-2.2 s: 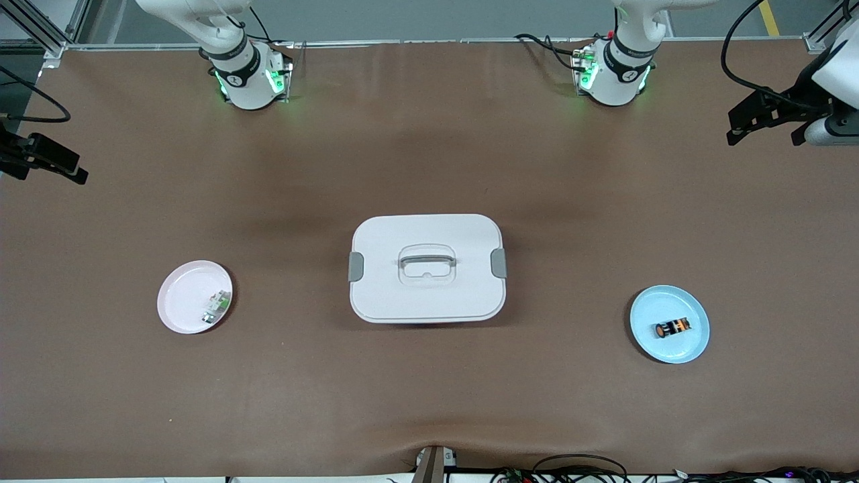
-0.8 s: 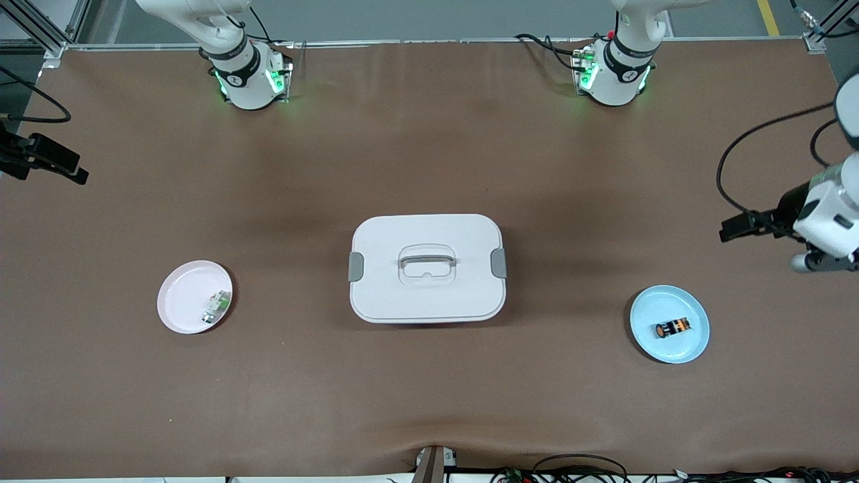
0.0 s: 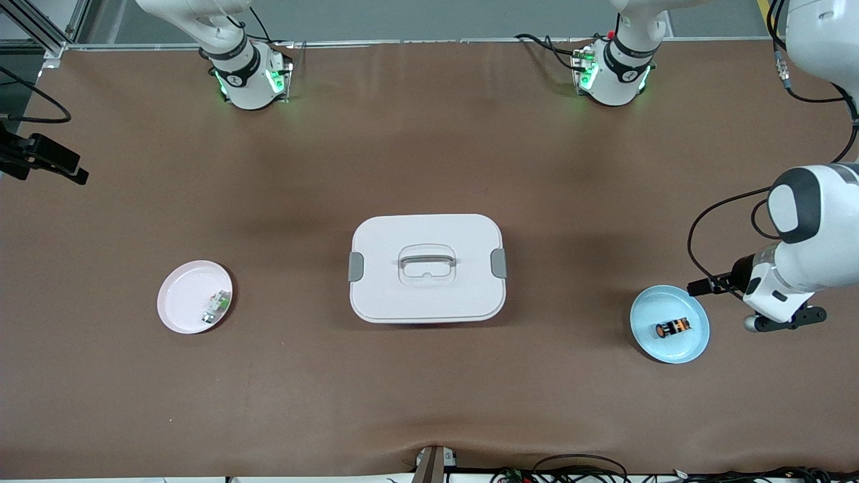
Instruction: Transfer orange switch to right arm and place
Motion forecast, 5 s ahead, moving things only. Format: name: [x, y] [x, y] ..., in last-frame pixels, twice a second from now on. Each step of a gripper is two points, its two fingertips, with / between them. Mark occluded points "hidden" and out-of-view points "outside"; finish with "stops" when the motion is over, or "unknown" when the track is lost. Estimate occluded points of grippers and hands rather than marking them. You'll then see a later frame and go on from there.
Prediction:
orange and black switch: [672, 327] [672, 327] [672, 327] [672, 327] [672, 327] [673, 327] [680, 321] [681, 305] [657, 273] [617, 238] [560, 217]
robot's left gripper: [692, 292]/[730, 284] [675, 310]/[711, 302] [663, 325]/[698, 317] [657, 334]/[690, 326] [655, 334]/[687, 326] [659, 334]/[684, 328] [667, 329]/[693, 323] [672, 312]/[700, 306] [652, 278]/[681, 271] [605, 243]/[635, 231] [548, 221]/[575, 204]

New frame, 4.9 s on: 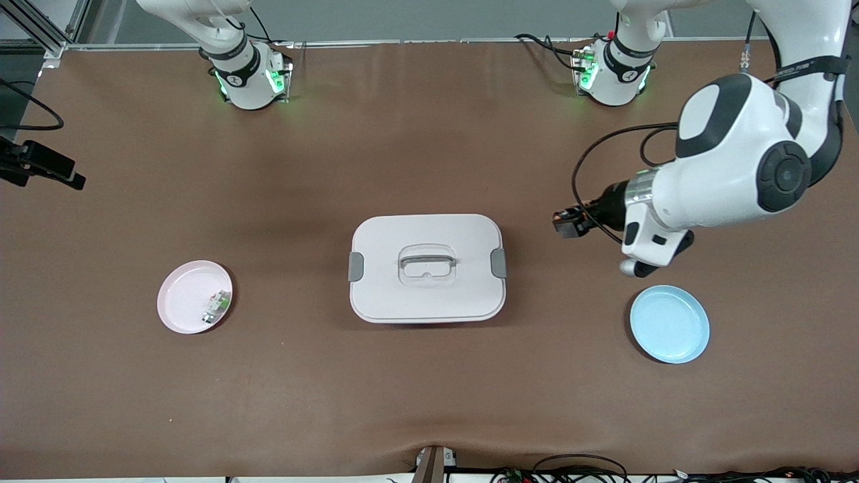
orange and black switch: [568, 219] [516, 208] [480, 200] [448, 191] [417, 183] [402, 174] [398, 172] stops
robot's left gripper: [557, 225]/[584, 208] [505, 216]/[529, 194] [469, 216]/[488, 187] [438, 217]/[450, 185] [405, 203]/[416, 170] [394, 194]/[405, 160] [386, 189]/[397, 155] stops
robot's right gripper: [28, 181]/[81, 184] [45, 183]/[93, 184] [115, 185]/[150, 182] [226, 177]/[260, 180] [293, 163]/[322, 167] [339, 149]/[373, 149] [359, 147]/[394, 144] [374, 166]/[408, 165] [377, 168]/[411, 167] [391, 169]/[409, 169] [393, 170]/[408, 170]

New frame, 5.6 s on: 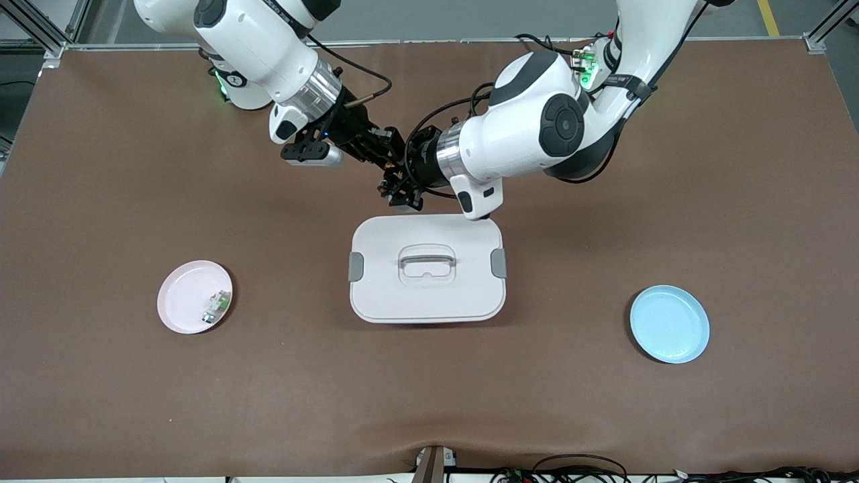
orange and black switch: [393, 173] [388, 181] [345, 197] [267, 223] [205, 249] [160, 271] [171, 280] [182, 289] [192, 292] stops
robot's left gripper: [385, 195]/[397, 159] [386, 199]/[400, 155] [388, 202]/[402, 158] [406, 219]/[420, 176] [454, 247]/[470, 207] [523, 272]/[549, 237] [608, 283]/[642, 252] [698, 272]/[746, 252] [722, 227]/[776, 217] [742, 187]/[798, 184] [741, 178]/[799, 175]
robot's right gripper: [394, 170]/[409, 171] [392, 173]/[408, 172] [342, 193]/[359, 183] [243, 228]/[258, 213] [168, 259]/[178, 242] [142, 282]/[150, 265] [158, 293]/[166, 278] [169, 299]/[176, 284] [182, 301]/[188, 286] [180, 307]/[192, 283] [164, 309]/[180, 274]

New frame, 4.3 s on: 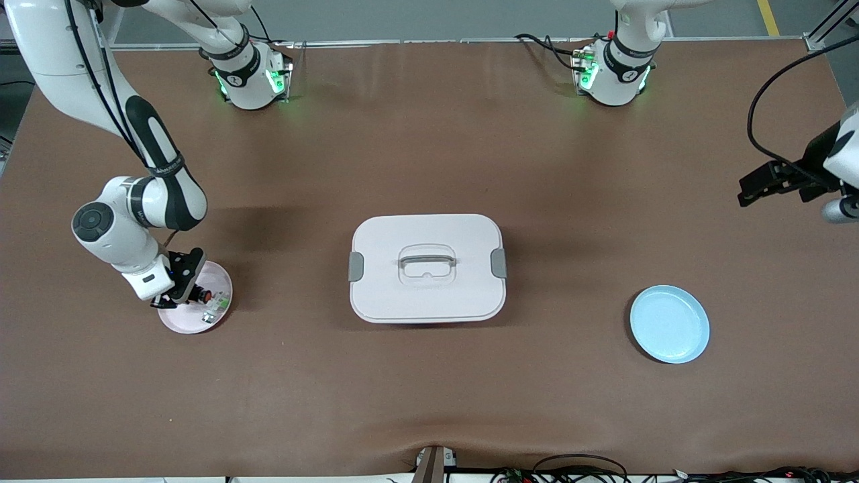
robot's left gripper: [742, 203]/[799, 198] [742, 179]/[799, 176] [745, 177]/[804, 174] [726, 173]/[784, 169] [732, 171]/[791, 170] [735, 170]/[794, 168] [732, 165]/[791, 164] [731, 155]/[791, 155] stops
robot's right gripper: [183, 302]/[190, 287] [174, 311]/[191, 278] [145, 301]/[168, 266] [103, 277]/[143, 250] [73, 261]/[121, 253] [50, 257]/[99, 262] [42, 232]/[93, 237] [28, 199]/[80, 204] [8, 184]/[62, 190] outside/[48, 187] [21, 176]/[71, 180]

